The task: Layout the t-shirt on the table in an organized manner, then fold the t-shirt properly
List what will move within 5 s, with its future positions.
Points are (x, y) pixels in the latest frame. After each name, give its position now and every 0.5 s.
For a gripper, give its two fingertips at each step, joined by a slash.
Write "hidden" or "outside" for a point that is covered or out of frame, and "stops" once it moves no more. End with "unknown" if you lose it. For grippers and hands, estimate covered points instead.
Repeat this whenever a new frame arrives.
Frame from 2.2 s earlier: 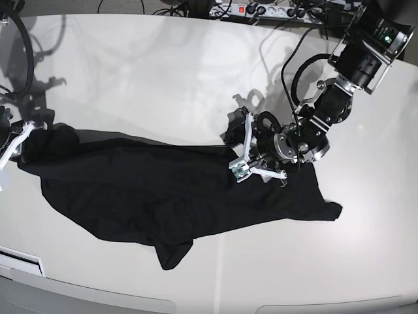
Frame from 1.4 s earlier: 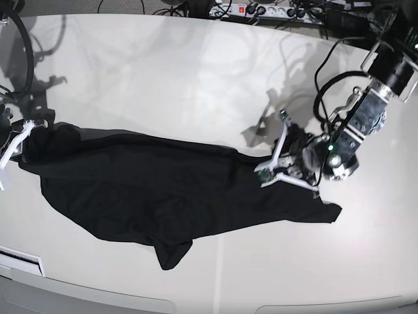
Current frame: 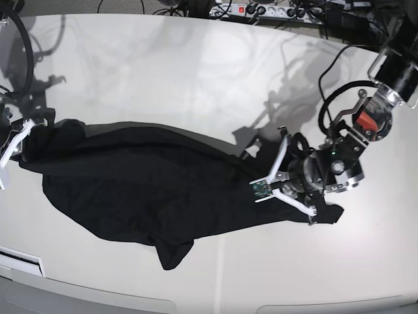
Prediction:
black t-shirt: (167, 186) (169, 183) (172, 179) (178, 168) (177, 173) (183, 171) (186, 169) (184, 172) stops
robot's left gripper: (282, 192)/(282, 191) (307, 173)/(307, 172) (307, 173)/(307, 172) (334, 126)/(334, 125) (354, 140)/(354, 140) (352, 134)/(352, 133) (344, 139)/(344, 139) (325, 149)/(325, 149) (327, 149)/(326, 149) (329, 153)/(329, 153) (330, 155)/(329, 154)
robot's right gripper: (40, 164)/(38, 164) (31, 165)/(30, 166) (31, 156)/(30, 157) (33, 155)/(31, 156) (40, 138)/(39, 139) (67, 102)/(66, 103) (74, 120)/(73, 121) (72, 169)/(70, 170) (75, 184)/(58, 194) (77, 140)/(58, 146) (63, 151)/(45, 149)

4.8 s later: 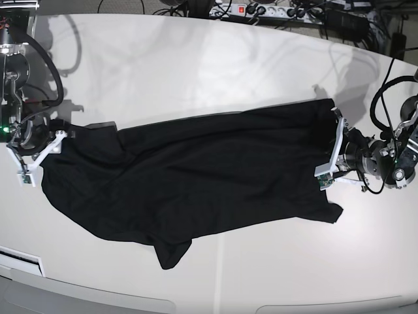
black t-shirt: (185, 173) (185, 173) (185, 173) (185, 173) (185, 173) (179, 169) (174, 156) (181, 135) (190, 118) (195, 120) (196, 123)
robot's left gripper: (330, 155)/(329, 155) (329, 155)/(329, 154) (329, 154)/(329, 153) (328, 154)/(328, 153) (328, 154)/(328, 153) (325, 143)/(325, 142) (358, 146)/(358, 145) (376, 115)/(376, 114) (373, 81)/(373, 80) (380, 76)/(380, 75) (371, 80)/(371, 80)
robot's right gripper: (67, 148)/(48, 149) (73, 137)/(57, 133) (71, 142)/(54, 137) (67, 146)/(54, 142) (68, 153)/(67, 153) (58, 131)/(56, 132) (27, 69)/(25, 70) (25, 13)/(24, 14) outside outside (45, 28)/(18, 34)

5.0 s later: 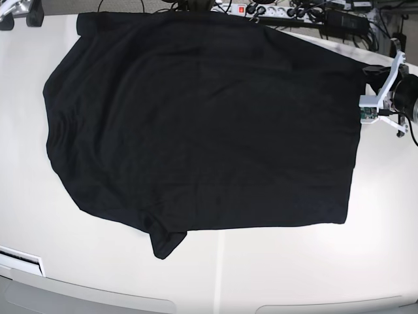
robot's left gripper: (371, 80)/(371, 80) (370, 80)/(369, 80) (370, 80)/(370, 80) (379, 85)/(379, 85) (380, 89)/(379, 88) (369, 70)/(368, 70) (370, 56)/(370, 56) (355, 90)/(355, 90) (375, 78)/(375, 78) (366, 91)/(359, 69) (354, 118)/(354, 117)
robot's right gripper: (45, 28)/(18, 34) (80, 65)/(60, 67) (78, 64)/(58, 60) (63, 59)/(42, 54) (57, 56)/(39, 51) (69, 53)/(56, 54) (81, 45)/(67, 49) (92, 32)/(79, 36) (93, 42)/(80, 47) (92, 51)/(79, 57) (90, 73)/(89, 73)

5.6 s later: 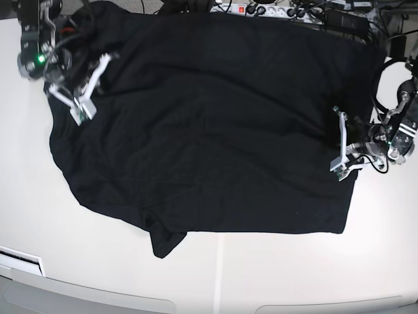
black t-shirt: (201, 120) (190, 132) (183, 139) (183, 139) (183, 139) (183, 138) (182, 138) (182, 137) (182, 137) (182, 137) (189, 131)
robot's left gripper: (338, 125)/(337, 124) (314, 151)/(313, 151) (335, 181)/(335, 180) (356, 177)/(355, 177) (384, 116)/(381, 116) (359, 98)/(348, 99) (328, 82)/(327, 82) (335, 93)/(335, 93) (335, 92)/(335, 92) (335, 93)/(334, 93) (345, 77)/(345, 77)
robot's right gripper: (106, 87)/(105, 87) (94, 116)/(93, 116) (80, 129)/(80, 129) (93, 143)/(92, 143) (96, 103)/(96, 104) (96, 114)/(95, 114) (86, 77)/(82, 79) (62, 57)/(49, 55) (76, 55)/(65, 51) (73, 51)/(72, 50) (66, 50)/(66, 50)

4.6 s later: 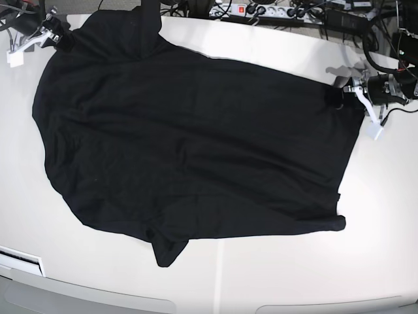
black t-shirt: (182, 137) (192, 128) (203, 113) (201, 116) (197, 126) (197, 129) (196, 131) stops
robot's left gripper: (335, 93)/(334, 93) (351, 71)/(351, 70) (367, 28)/(366, 27) (358, 59)/(357, 58) (354, 94)/(353, 93) (349, 106)/(348, 105) (351, 129)/(351, 128) (359, 138)/(345, 127) (361, 139)/(346, 129) (356, 136)/(342, 125) (356, 134)/(342, 124)
robot's right gripper: (73, 54)/(72, 53) (66, 44)/(65, 45) (59, 18)/(58, 19) (58, 54)/(57, 54) (52, 77)/(51, 77) (52, 91)/(52, 91) (54, 98)/(53, 98) (62, 104)/(48, 106) (85, 57)/(73, 57) (93, 44)/(81, 43) (131, 36)/(125, 36)

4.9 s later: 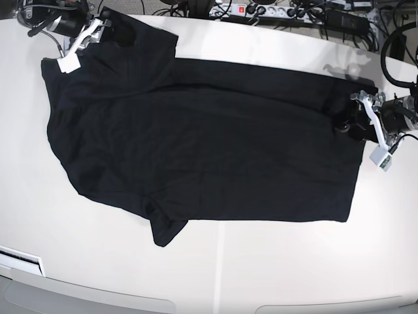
black t-shirt: (195, 133) (197, 136) (198, 138) (199, 139) (199, 139) (196, 138) (186, 132) (176, 126) (170, 108) (169, 105) (172, 96)
robot's left gripper: (357, 134)/(342, 124) (356, 134)/(342, 123) (356, 134)/(342, 124) (356, 132)/(343, 122) (348, 119)/(348, 119) (332, 111)/(332, 111) (319, 105)/(319, 105) (316, 90)/(316, 90) (320, 89)/(320, 89) (320, 81)/(320, 81) (320, 46)/(319, 46)
robot's right gripper: (134, 36)/(123, 37) (126, 87)/(125, 88) (118, 147)/(117, 147) (123, 159)/(110, 162) (114, 105)/(113, 105) (98, 88)/(97, 88) (84, 71)/(83, 72) (77, 57)/(76, 57) (81, 44)/(80, 44) (84, 56)/(77, 59) (83, 84)/(76, 87)

